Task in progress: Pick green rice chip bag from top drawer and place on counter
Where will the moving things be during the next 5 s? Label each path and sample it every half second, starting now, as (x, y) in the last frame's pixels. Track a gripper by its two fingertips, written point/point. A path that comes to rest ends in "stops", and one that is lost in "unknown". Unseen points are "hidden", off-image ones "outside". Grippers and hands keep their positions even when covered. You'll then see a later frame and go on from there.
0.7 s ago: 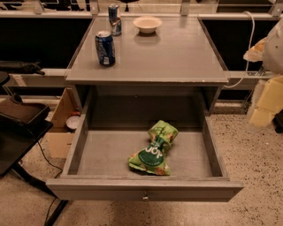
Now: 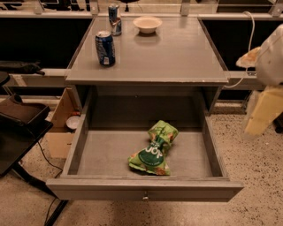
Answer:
green rice chip bag: (154, 149) (154, 149) (154, 149) (154, 149) (154, 149) (154, 149) (154, 149) (154, 149) (155, 150) (160, 149) (176, 140)
robot gripper: (236, 64)/(248, 137) (208, 89)/(229, 156) (180, 113)/(211, 174) (175, 120)/(208, 176) (167, 123)/(204, 172) (159, 125)/(199, 166) (151, 127)/(193, 160) (145, 134)/(181, 164) (147, 140)/(171, 161) (157, 140)/(173, 156) (173, 130)/(188, 146)

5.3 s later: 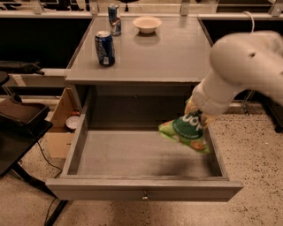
green rice chip bag: (189, 122) (203, 99) (211, 77) (205, 65) (199, 52) (193, 40) (182, 36) (172, 34) (168, 30) (167, 33) (169, 43)
robot gripper: (186, 110)/(203, 128) (199, 87)/(217, 105) (207, 64)/(226, 83) (201, 52)/(219, 69) (196, 40)/(213, 55) (190, 28)/(205, 43) (180, 26)/(193, 40) (171, 26)/(182, 40) (168, 23)/(179, 37) (164, 17)/(179, 39) (161, 3)/(184, 48)

